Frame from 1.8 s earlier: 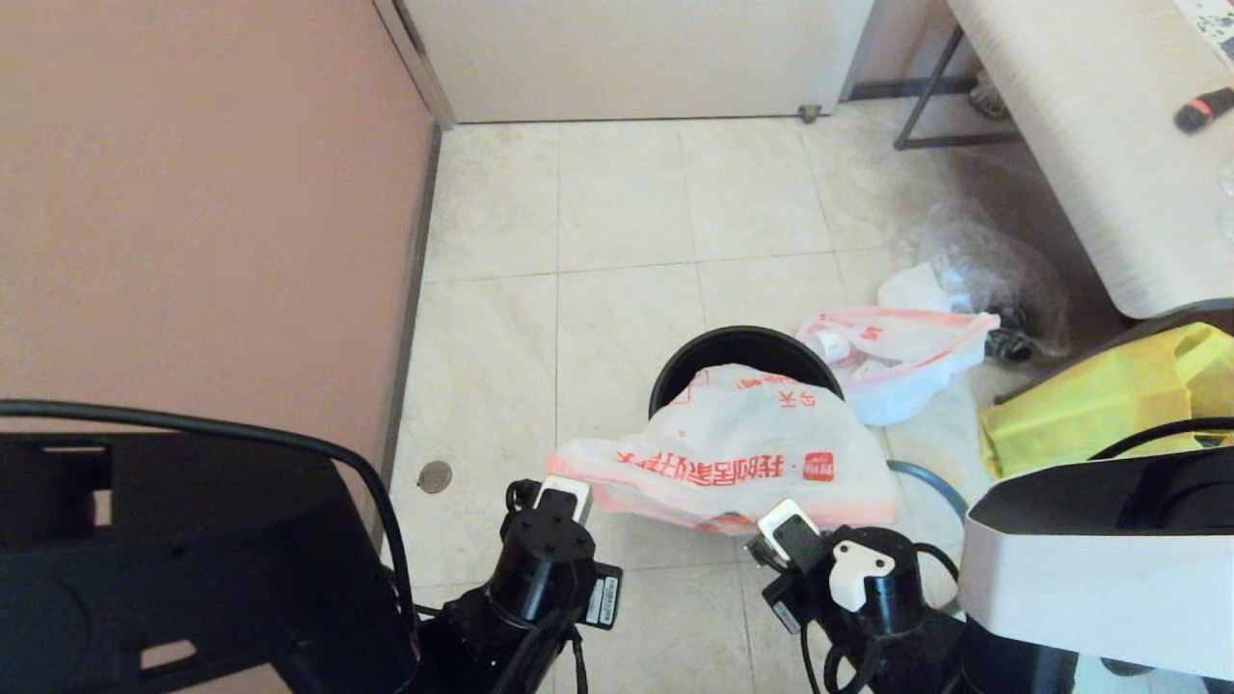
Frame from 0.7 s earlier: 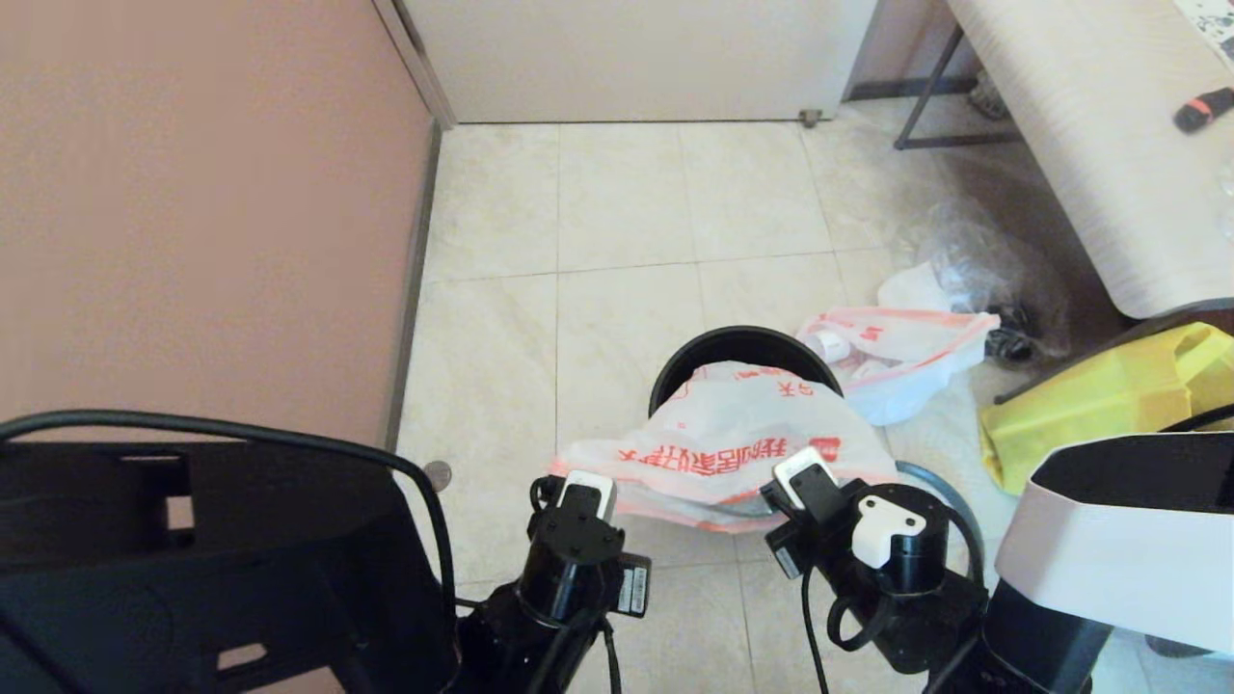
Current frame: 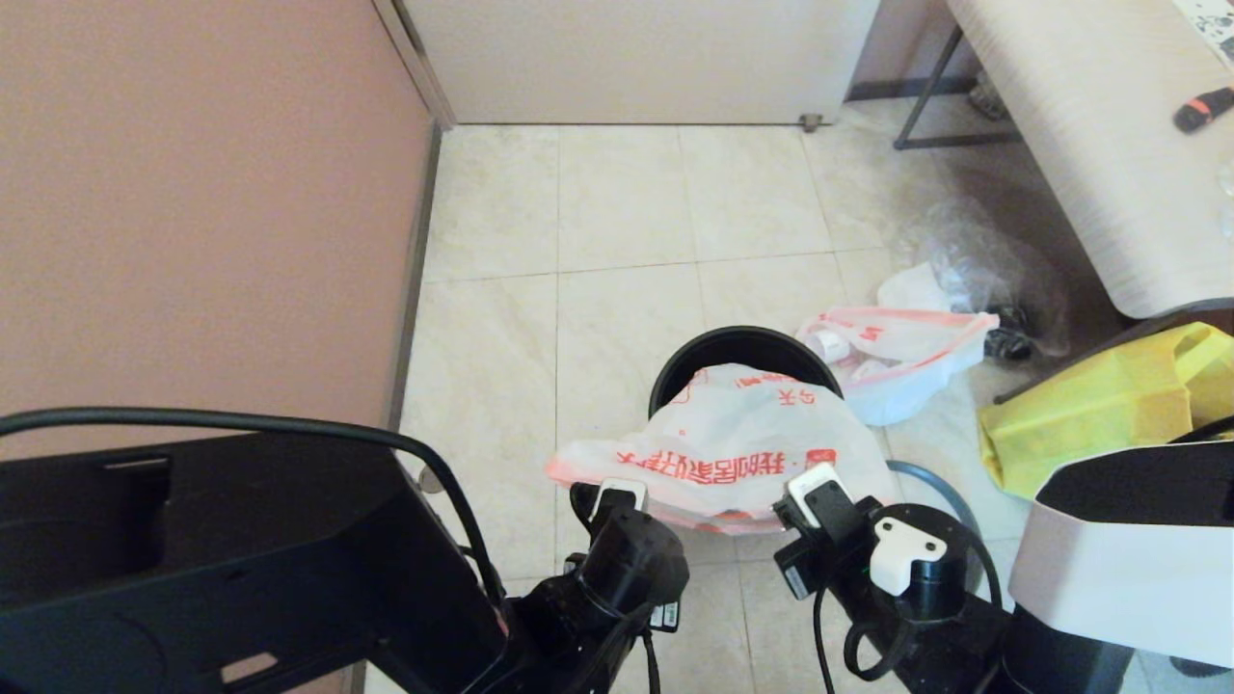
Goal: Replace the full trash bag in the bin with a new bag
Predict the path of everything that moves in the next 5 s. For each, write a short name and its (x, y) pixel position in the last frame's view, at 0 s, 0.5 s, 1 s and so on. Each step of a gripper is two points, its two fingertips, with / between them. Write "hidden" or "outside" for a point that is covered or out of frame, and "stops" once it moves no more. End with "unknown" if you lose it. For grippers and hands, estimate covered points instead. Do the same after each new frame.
white plastic bag with red print: (731, 453) (731, 450) (731, 436) (733, 433) (733, 432) (733, 432) (731, 433) (731, 434) (732, 432) stops
robot's left gripper: (642, 558)/(643, 559) (625, 546)/(626, 546) (619, 544)/(621, 544) (627, 533)/(628, 533) (647, 515)/(649, 515) (671, 509)/(673, 509) (647, 491)/(695, 489) (593, 512)/(665, 507) (596, 492)/(672, 484) (605, 469)/(684, 457) (614, 465)/(696, 454)
robot's right gripper: (793, 500)/(795, 499) (776, 520)/(778, 519) (778, 499)/(780, 498) (773, 472)/(775, 471) (784, 443)/(785, 442) (798, 414)/(800, 413) (816, 414)/(818, 413) (839, 429)/(840, 428) (852, 438)/(854, 437) stops

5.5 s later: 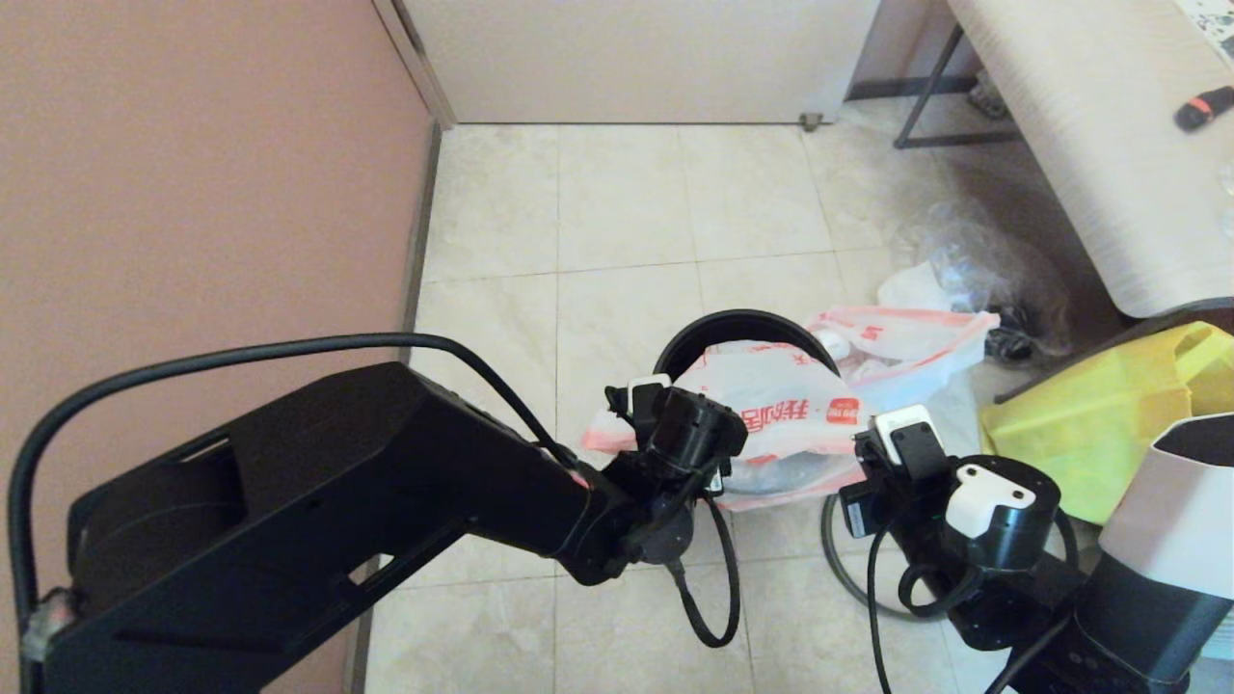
robot's left gripper: (632, 459)/(715, 450) (656, 454)/(737, 446) (675, 471)/(759, 466) (665, 468)/(744, 459) (663, 456)/(741, 447) (645, 441)/(726, 430) (602, 474)/(690, 467) (583, 485)/(670, 478) (573, 486)/(655, 476) (579, 464)/(661, 451) (584, 448)/(667, 434)
robot's right gripper: (865, 448)/(867, 447) (874, 445)/(875, 445) (891, 434)/(893, 434) (906, 436)/(908, 436) (894, 457)/(896, 457) (903, 448)/(905, 448) (932, 459)/(934, 459) (931, 461)/(933, 461) (918, 471)/(920, 471) stops

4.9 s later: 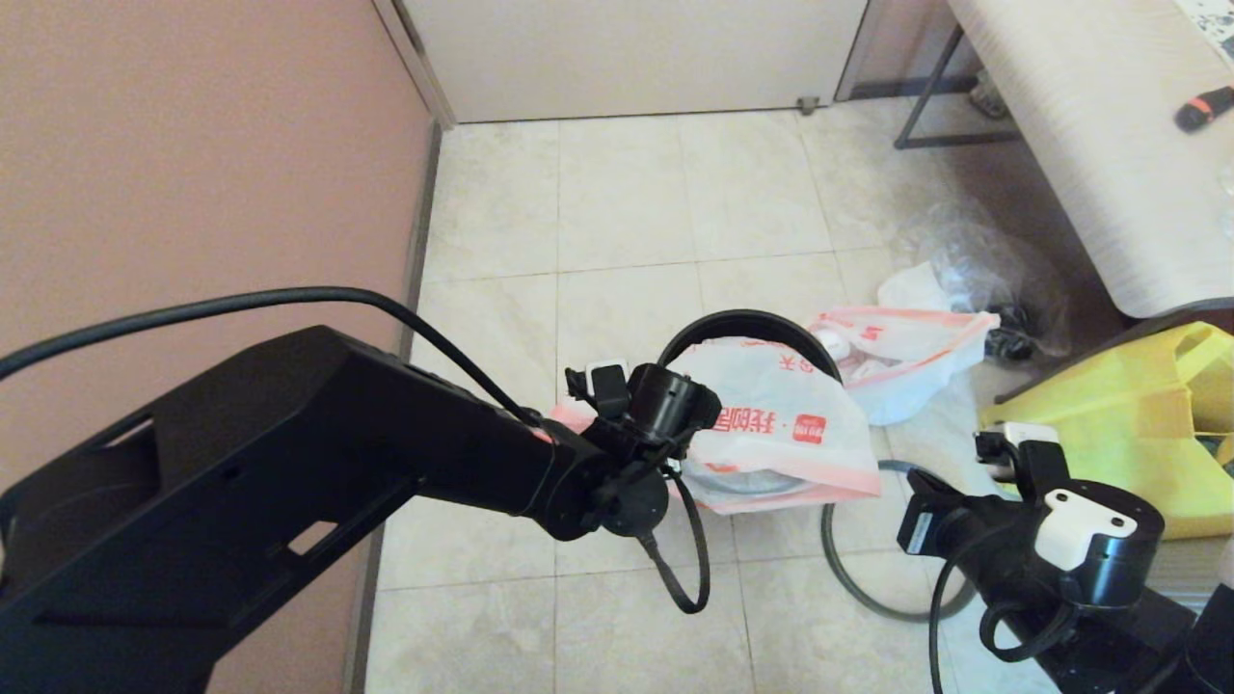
white plastic bag with red print: (733, 426) (744, 424) (757, 423) (764, 423) (759, 426) (756, 438) (718, 428) (675, 413) (661, 413) stops
black trash bin: (744, 411) (744, 411) (744, 411) (744, 411) (744, 413) (754, 426) (722, 420) (680, 407) (665, 405) stops
robot's left gripper: (582, 452)/(666, 438) (612, 431)/(695, 420) (642, 448)/(723, 442) (641, 443)/(716, 436) (642, 445)/(706, 440) (668, 443)/(683, 442) (631, 440)/(641, 438) (592, 427)/(601, 423) (575, 434)/(583, 430) stops
robot's right gripper: (917, 474)/(919, 474) (917, 477)/(918, 477) (917, 479)/(919, 479) (916, 480)/(918, 481) (914, 483)/(916, 483) (912, 486)/(914, 486) (897, 487)/(898, 487) (788, 440)/(789, 439) (754, 437)/(756, 436) (737, 453)/(738, 452) (743, 463)/(745, 463)

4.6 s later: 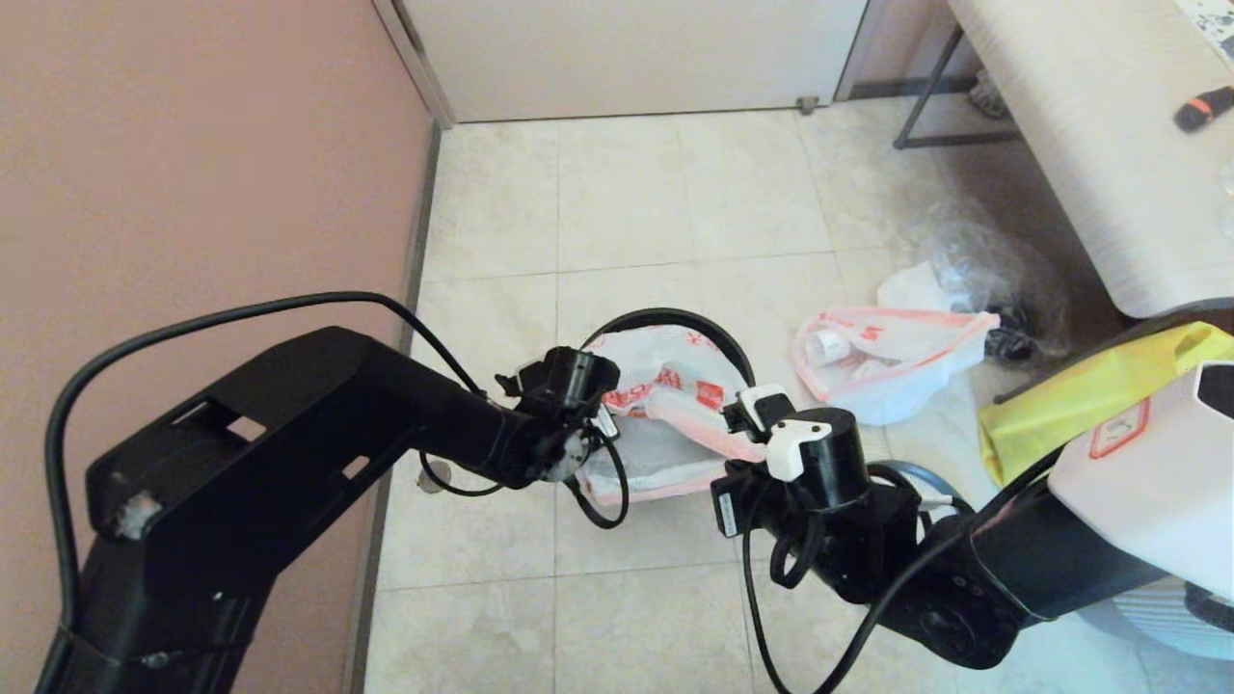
white plastic bag with red print: (661, 414) (665, 414) (669, 414) (674, 413) (678, 411) (686, 413) (697, 418) (700, 429) (694, 435) (697, 436) (705, 431)
black trash bin: (663, 405) (666, 405) (667, 405) (667, 407) (667, 408) (672, 414) (681, 423) (686, 419) stops
robot's left gripper: (577, 434)/(585, 430) (582, 430)/(590, 426) (582, 431)/(591, 428) (583, 434)/(592, 430) (584, 438)/(593, 434) (591, 446)/(599, 442) (601, 454)/(610, 451) (602, 443)/(610, 440) stops
robot's right gripper: (735, 460)/(737, 460) (746, 464)/(747, 464) (749, 456)/(751, 456) (765, 442)/(766, 442) (765, 425)/(766, 424) (788, 392)/(789, 392) (791, 382)/(793, 382) (799, 446)/(801, 446) (755, 483)/(756, 483) (783, 469)/(784, 469) (826, 409)/(827, 409)

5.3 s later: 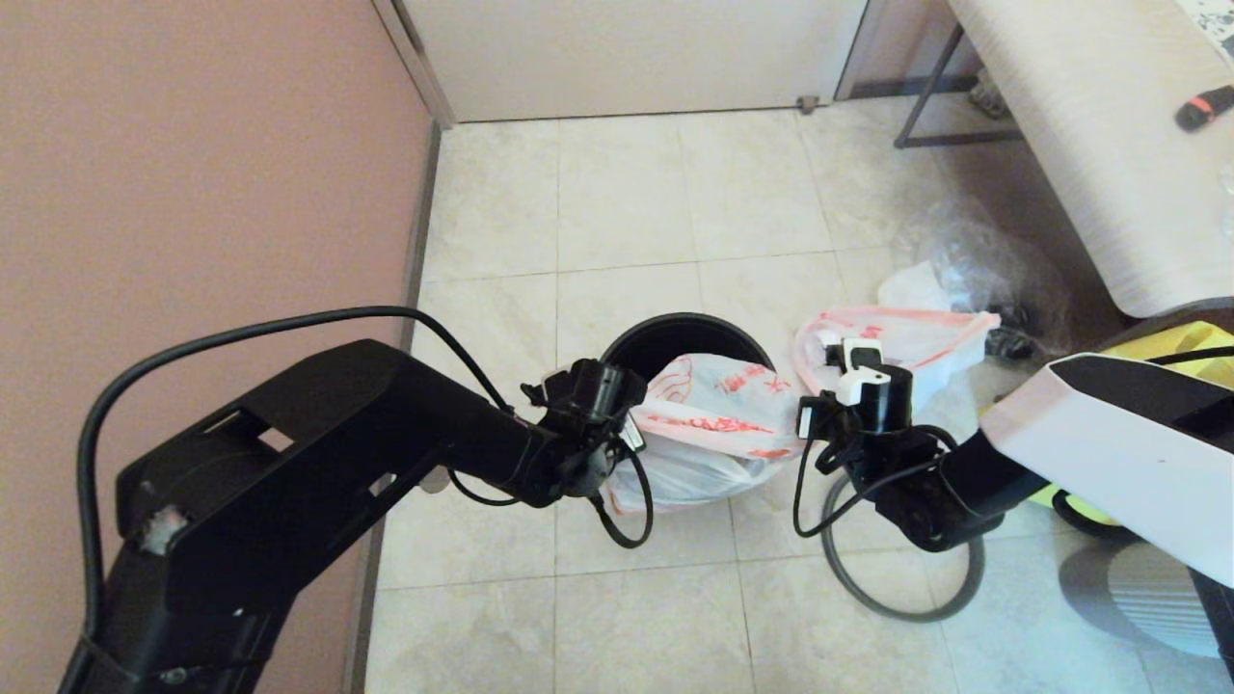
white plastic bag with red print: (708, 430) (707, 433) (705, 435) (702, 432) (703, 432) (715, 438) (732, 450) (741, 455) (748, 457) (751, 460) (760, 472)
black trash bin: (684, 411) (686, 413) (686, 414) (688, 415) (694, 418) (704, 425) (720, 439) (731, 447) (738, 453) (745, 459) (754, 468)
robot's left gripper: (603, 443)/(612, 439) (604, 439)/(612, 435) (604, 438)/(613, 434) (605, 438)/(613, 434) (611, 441)/(620, 438) (623, 449)/(632, 446) (639, 466)/(648, 463) (650, 479)/(659, 476) (659, 489)/(668, 487) stops
robot's right gripper: (829, 392)/(830, 392) (818, 445)/(819, 445) (772, 480)/(774, 480) (791, 432)/(793, 432) (805, 401)/(807, 401) (802, 377)/(804, 377) (801, 356)/(802, 357) (801, 345)/(802, 346) (795, 324)/(797, 324) (779, 335)/(780, 335) (781, 351)/(783, 351)

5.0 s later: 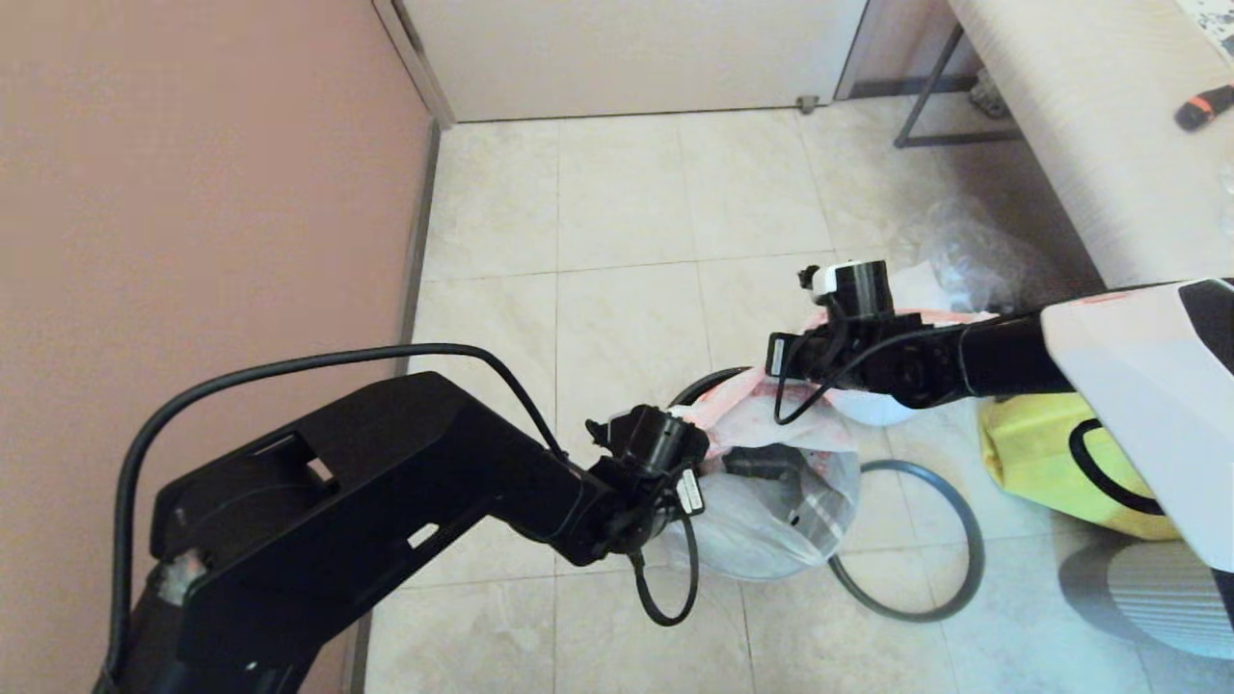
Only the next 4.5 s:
white plastic bag with red print: (760, 472) (752, 466) (745, 460) stops
black trash bin: (754, 468) (747, 462) (739, 456) stops
robot's left gripper: (666, 495)/(675, 492) (663, 485)/(672, 482) (658, 473)/(667, 470) (647, 466)/(655, 463) (648, 468)/(657, 466) stops
robot's right gripper: (781, 351)/(783, 351) (781, 362)/(782, 362) (737, 404)/(738, 404) (715, 399)/(717, 398) (704, 374)/(705, 374) (705, 363)/(706, 363) (716, 388)/(717, 388) (703, 384)/(704, 384) (691, 353)/(692, 353) (700, 349)/(701, 349)

